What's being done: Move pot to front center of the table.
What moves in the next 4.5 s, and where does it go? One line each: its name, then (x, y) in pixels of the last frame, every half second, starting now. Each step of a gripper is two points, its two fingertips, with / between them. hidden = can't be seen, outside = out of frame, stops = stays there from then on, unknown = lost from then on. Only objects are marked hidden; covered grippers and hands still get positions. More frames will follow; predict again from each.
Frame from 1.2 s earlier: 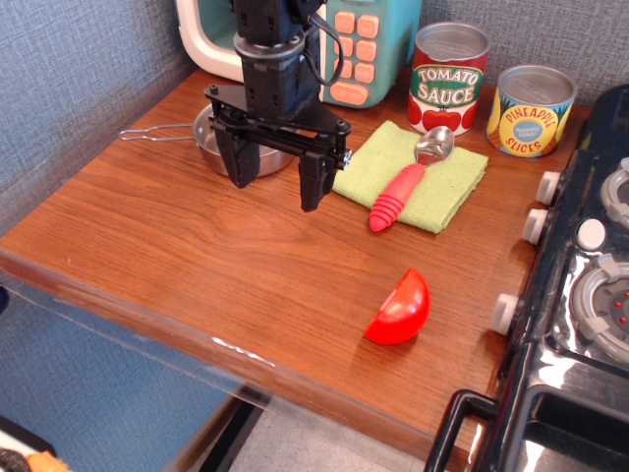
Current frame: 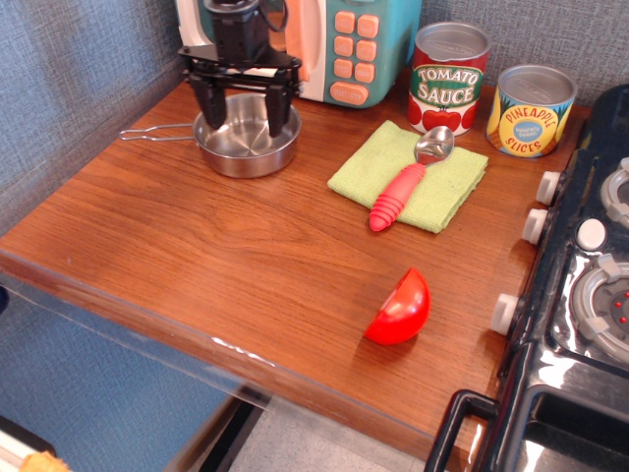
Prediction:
small steel pot with wire handle: (244, 136) (244, 136) (239, 136) (235, 138) (237, 127) (257, 154) (283, 220) (260, 247) (249, 269) (255, 280)
black robot gripper: (216, 128)/(275, 135) (268, 121)/(325, 129) (271, 141)/(317, 149) (272, 154)/(299, 161) (281, 141)/(296, 146) (307, 172)/(323, 178) (342, 253)/(359, 260) (312, 282)/(327, 289) (288, 296)/(316, 308) (277, 287)/(330, 312)

